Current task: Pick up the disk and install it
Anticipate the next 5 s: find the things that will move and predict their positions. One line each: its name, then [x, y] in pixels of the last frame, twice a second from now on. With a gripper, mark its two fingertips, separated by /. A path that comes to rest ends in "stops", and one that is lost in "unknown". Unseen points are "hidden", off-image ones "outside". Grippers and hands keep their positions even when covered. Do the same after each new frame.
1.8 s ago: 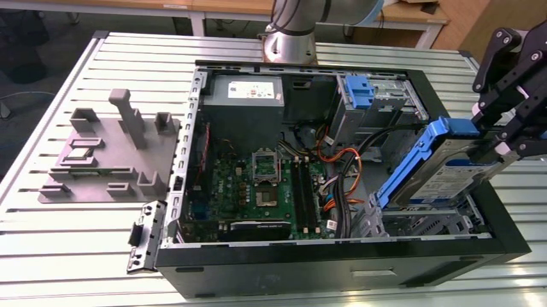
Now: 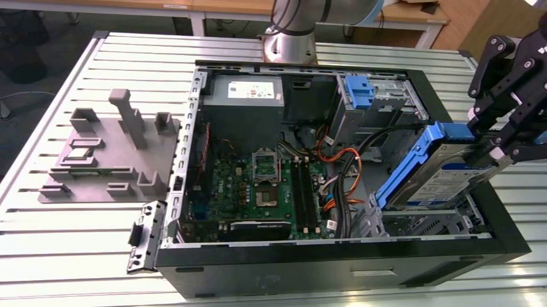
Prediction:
hard disk in blue caddy: [441, 170] [438, 173] [436, 176] [433, 179] [430, 182] [428, 184] [425, 187] [410, 206] [398, 219] stops
gripper: [461, 142]/[472, 161] [459, 144]/[470, 164] [455, 149]/[465, 168] [450, 154]/[460, 173] [446, 159]/[455, 177] [442, 163]/[450, 181] [441, 164]/[450, 182] [441, 163]/[450, 183] [440, 161]/[451, 185] [437, 164]/[448, 188] [433, 166]/[444, 190]

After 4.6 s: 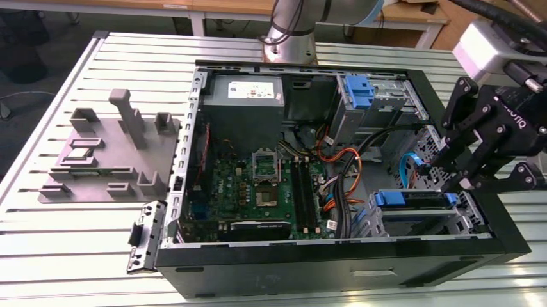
gripper: [437, 165]/[448, 188] [433, 167]/[443, 190] [429, 170]/[438, 193] [426, 171]/[436, 194] [426, 171]/[436, 194] [427, 171]/[437, 194] [427, 170]/[437, 194] [426, 169]/[436, 192] [424, 165]/[433, 188] [421, 162]/[430, 184] [419, 160]/[428, 181]

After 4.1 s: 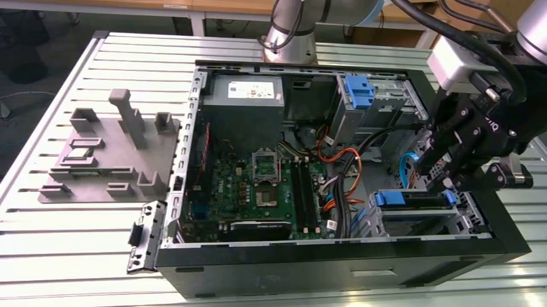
gripper: [423, 165]/[433, 187] [421, 162]/[430, 183] [419, 159]/[428, 181] [419, 158]/[428, 179] [420, 157]/[429, 178] [421, 156]/[430, 177] [424, 155]/[433, 175] [424, 155]/[433, 175] [424, 156]/[433, 176] stops

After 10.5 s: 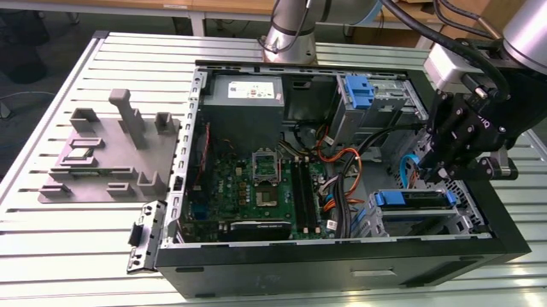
gripper: [424, 165]/[431, 181] [424, 167]/[430, 179] [425, 169]/[429, 177] [426, 171]/[428, 175] [426, 171]/[428, 175] [427, 173]/[429, 177] [428, 176]/[429, 180] [428, 179]/[430, 183] [426, 176]/[428, 180] [425, 176]/[426, 180] [423, 179]/[424, 183]

